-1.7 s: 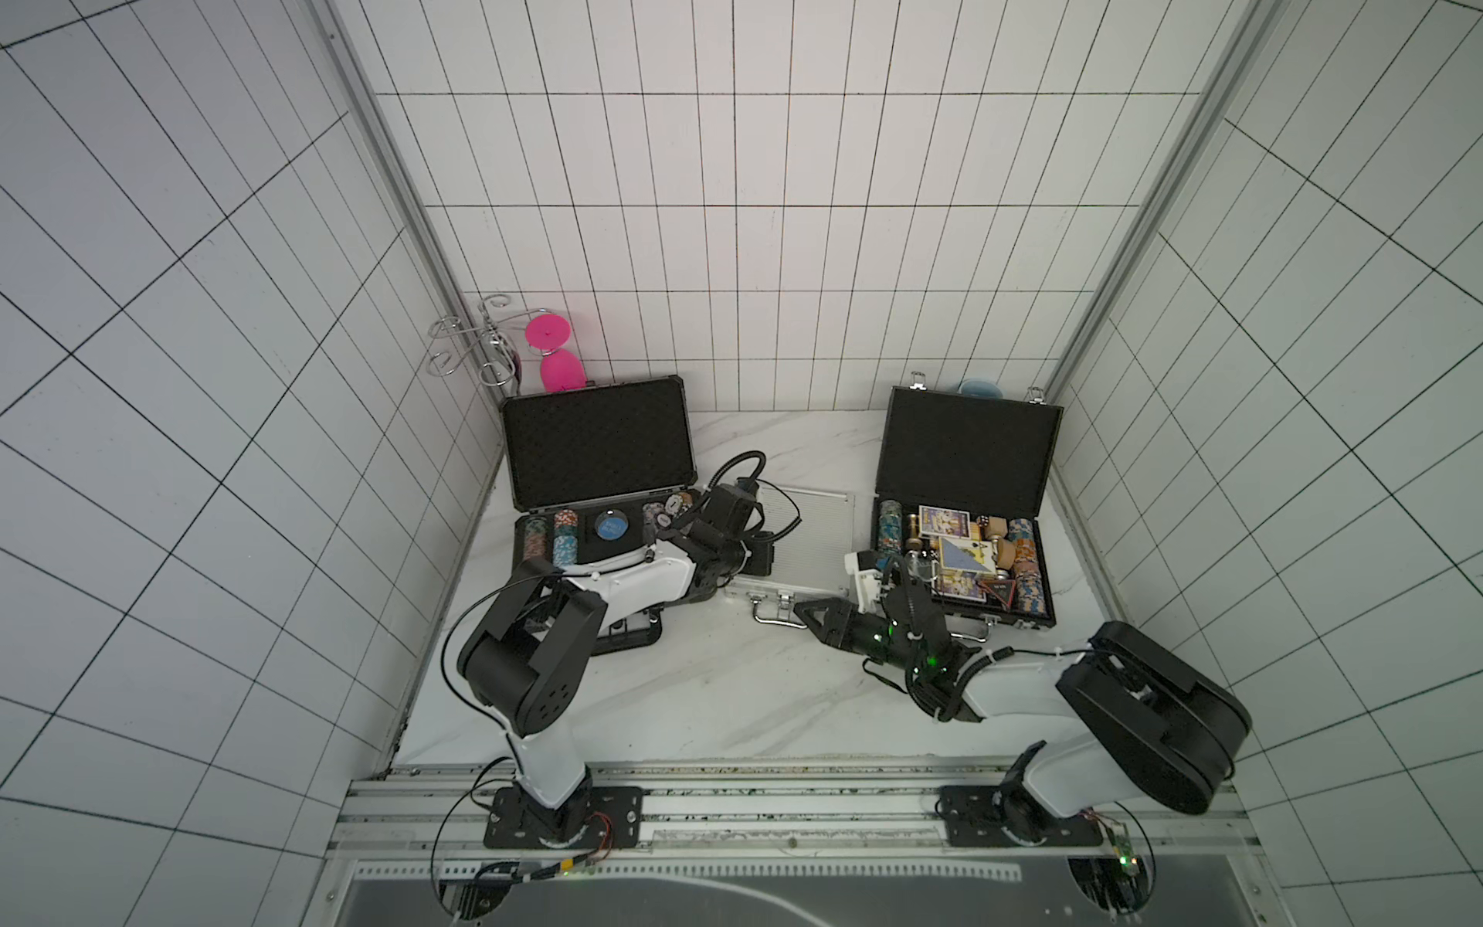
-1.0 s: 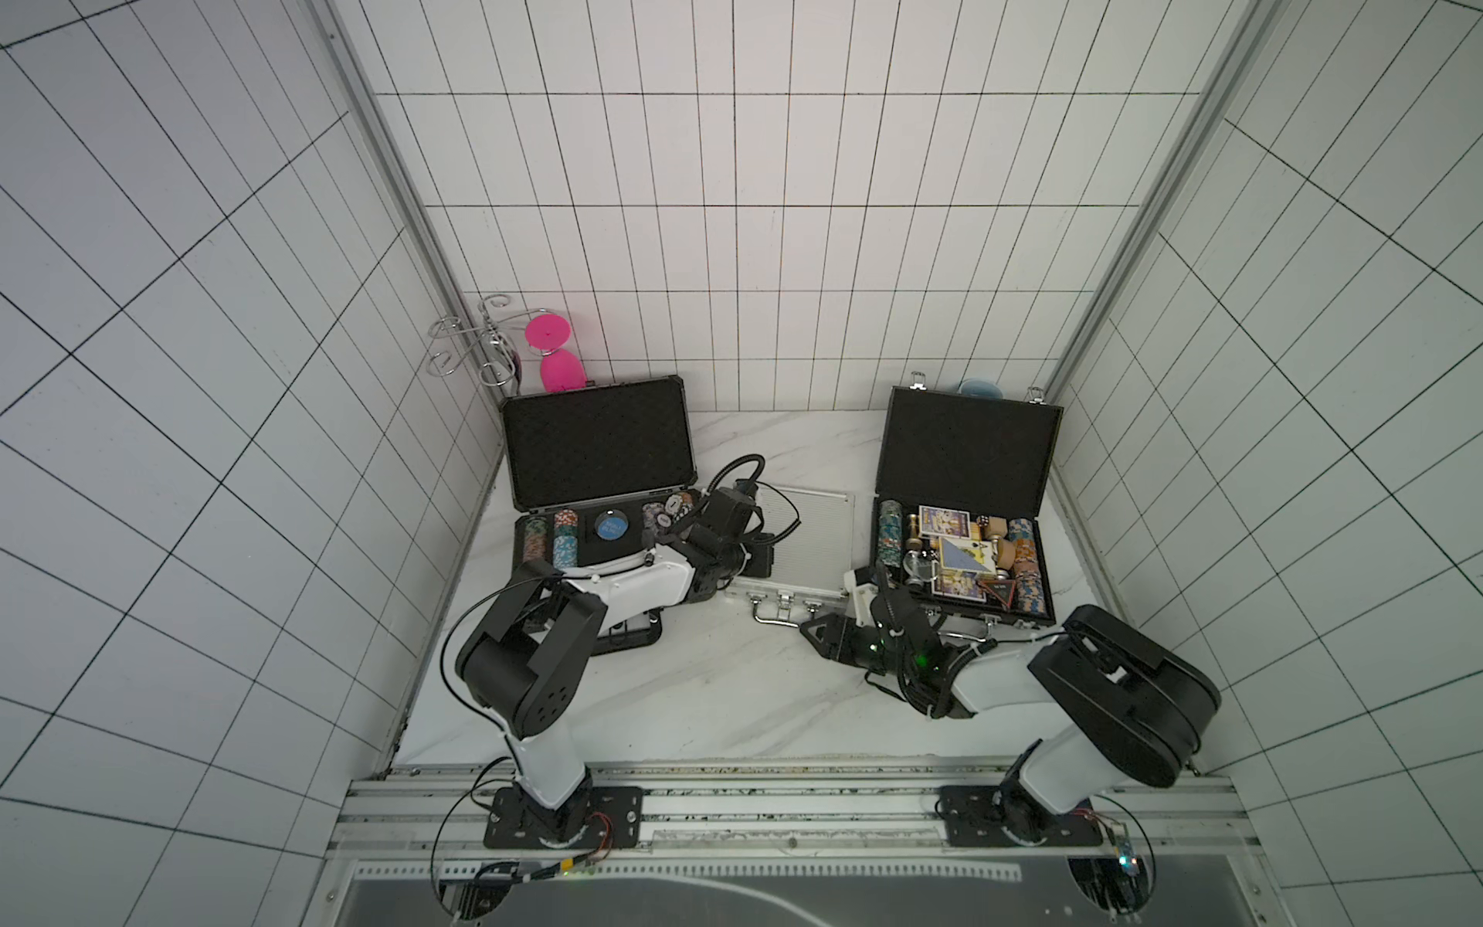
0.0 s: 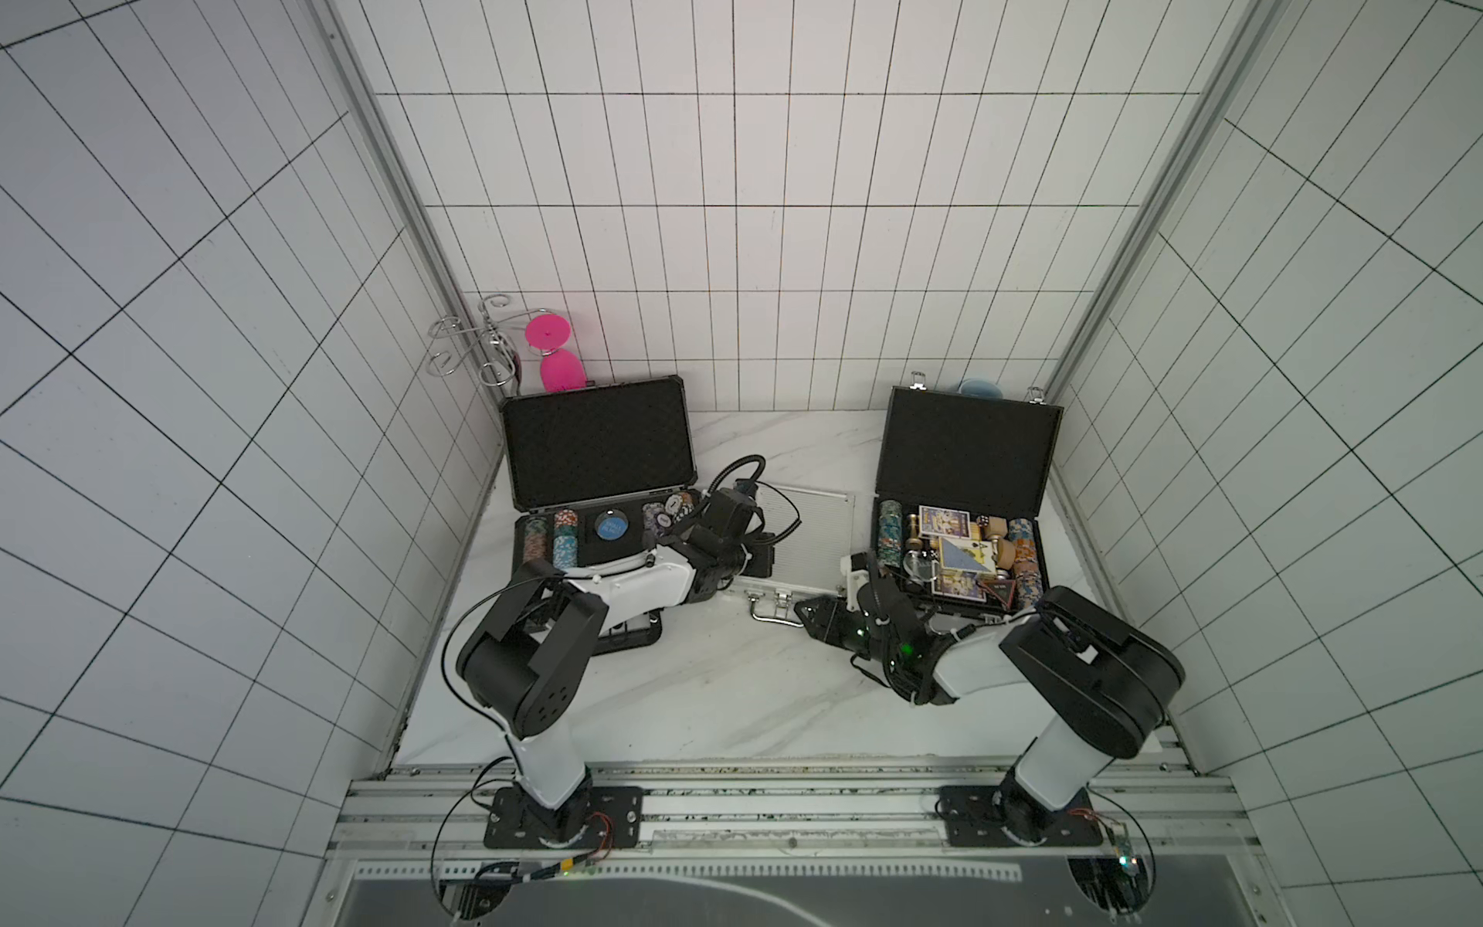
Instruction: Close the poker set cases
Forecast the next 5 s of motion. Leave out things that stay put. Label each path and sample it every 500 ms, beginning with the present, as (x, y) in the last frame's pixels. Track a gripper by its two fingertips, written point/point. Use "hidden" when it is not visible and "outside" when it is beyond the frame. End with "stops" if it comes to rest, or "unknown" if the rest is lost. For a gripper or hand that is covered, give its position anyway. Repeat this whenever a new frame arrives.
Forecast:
robot's right gripper: (796, 607)/(813, 613) (784, 608)/(796, 613) (781, 613)/(792, 618) (777, 599)/(787, 604) (769, 598)/(781, 601) (764, 613)/(780, 614) (763, 612)/(780, 613) (767, 607)/(785, 610) (764, 604)/(782, 609) stops

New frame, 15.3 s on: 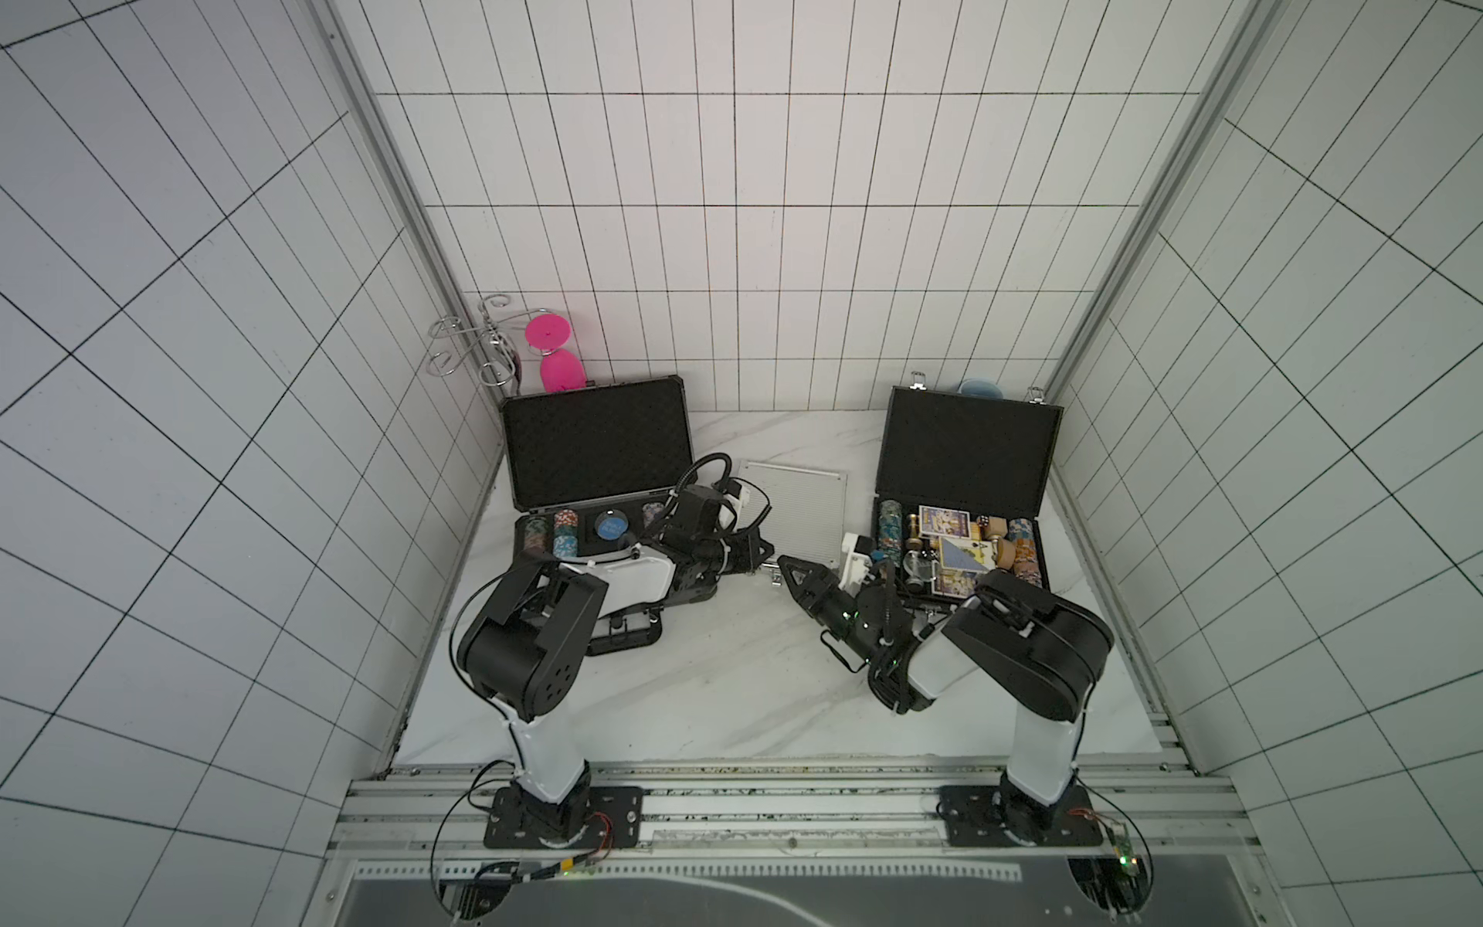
robot's left gripper: (769, 558)/(769, 558) (768, 558)/(769, 558) (769, 558)/(769, 558) (768, 558)/(769, 558) (768, 558)/(769, 558) (768, 558)/(769, 558) (768, 558)/(769, 558) (768, 557)/(769, 556) (733, 580)/(749, 580) (733, 605)/(761, 603) (756, 587)/(780, 572)
robot's right gripper: (782, 556)/(788, 564) (799, 579)/(800, 579) (776, 591)/(778, 591) (776, 589)/(778, 589) (777, 584)/(779, 584) (778, 582)/(780, 582) (783, 579)/(785, 580) (805, 556)/(807, 556) (820, 563)/(840, 566) (816, 562)/(859, 568) (847, 539)/(883, 547)

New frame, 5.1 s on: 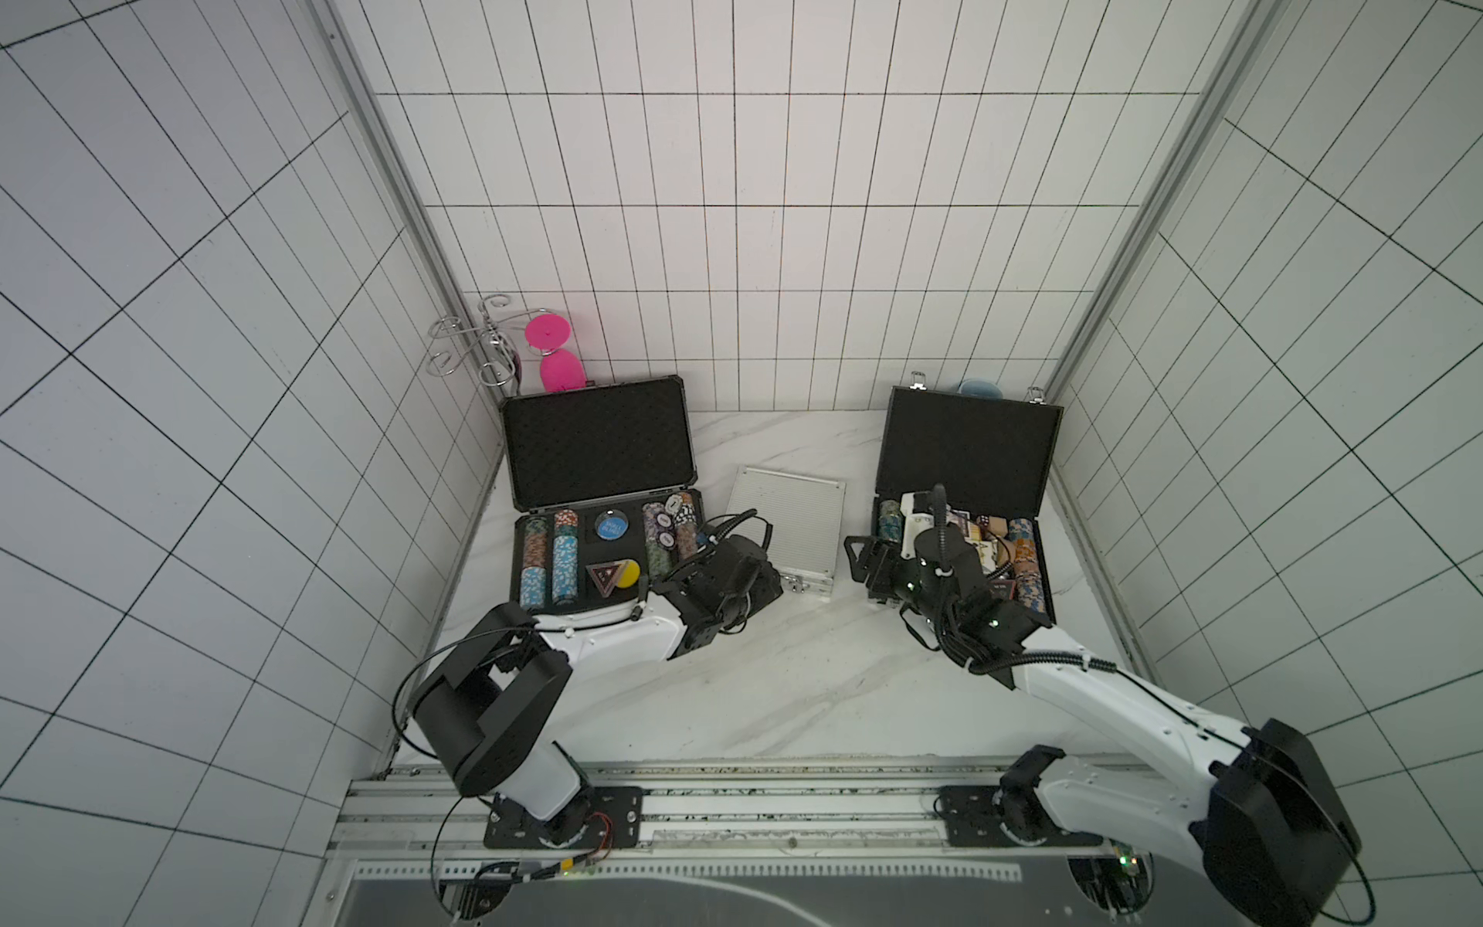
small silver poker case: (783, 528) (783, 526) (783, 524) (785, 516) (795, 500) (799, 477) (799, 463) stops
robot's left gripper: (755, 591)/(778, 574) (760, 585)/(773, 572) (768, 575)/(774, 568) (772, 568)/(773, 568) (789, 550)/(789, 550) (797, 527)/(797, 526) (803, 496)/(803, 495) (790, 487)/(794, 484) (741, 488)/(761, 477) (752, 501)/(771, 492) (755, 494)/(770, 485)

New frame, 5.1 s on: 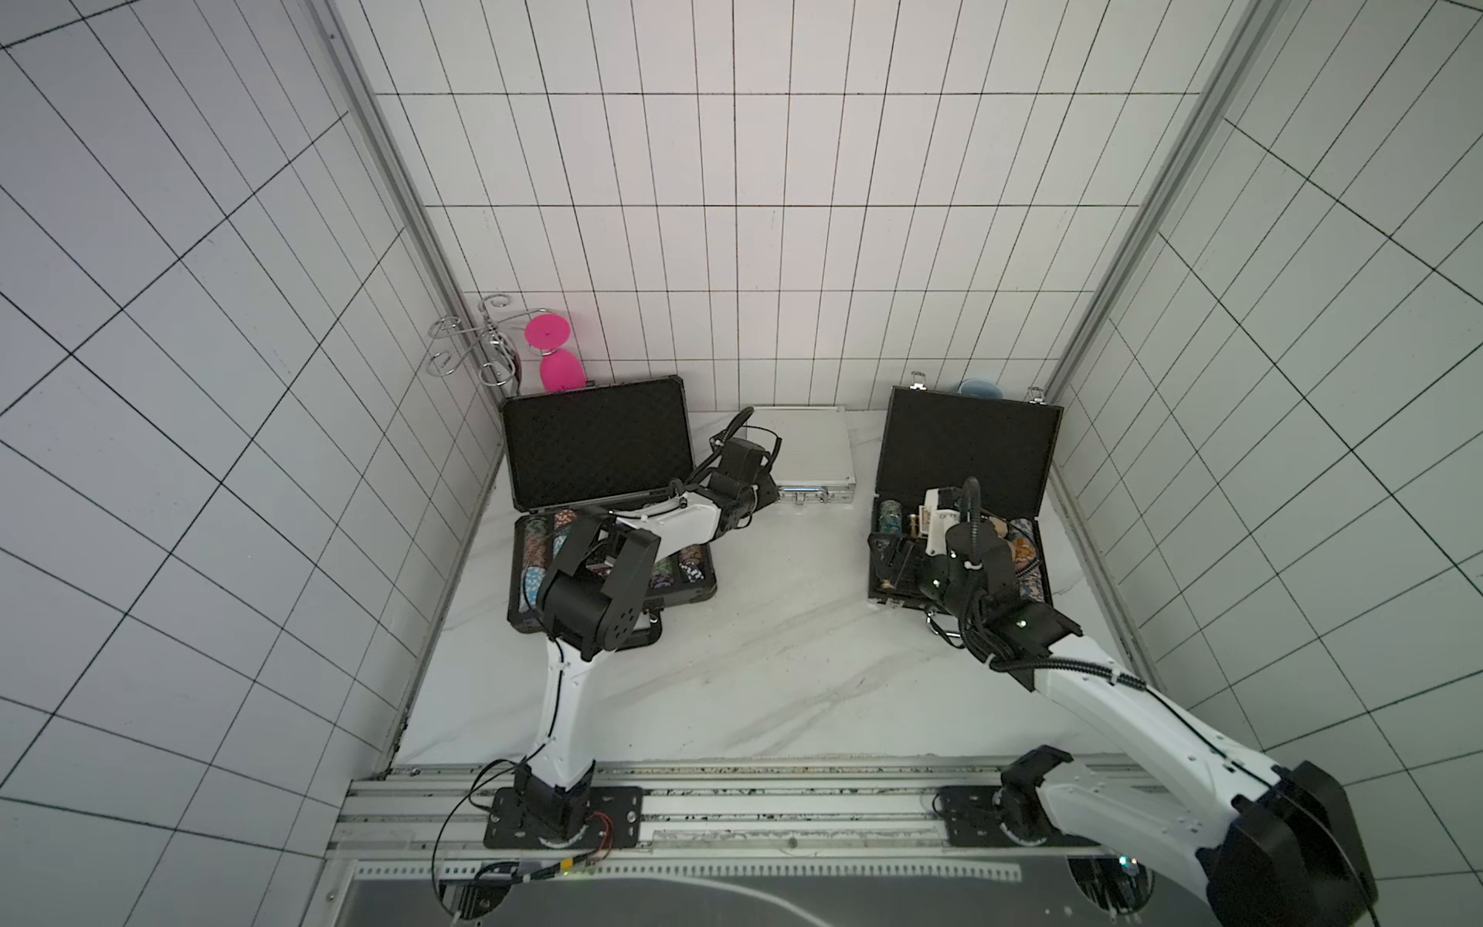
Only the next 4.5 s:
robot's left gripper: (756, 491)/(771, 483) (739, 481)/(762, 472) (655, 539)/(674, 536) (620, 585)/(643, 580) (628, 600)/(650, 598) (668, 587)/(696, 595) (696, 575)/(719, 584) (677, 579)/(701, 587) (689, 587)/(711, 596) (702, 588)/(713, 596)
robot's right gripper: (872, 537)/(905, 544) (872, 537)/(905, 544) (855, 553)/(887, 559) (834, 566)/(865, 568) (818, 572)/(850, 573) (818, 569)/(849, 570) (822, 562)/(854, 564) stops

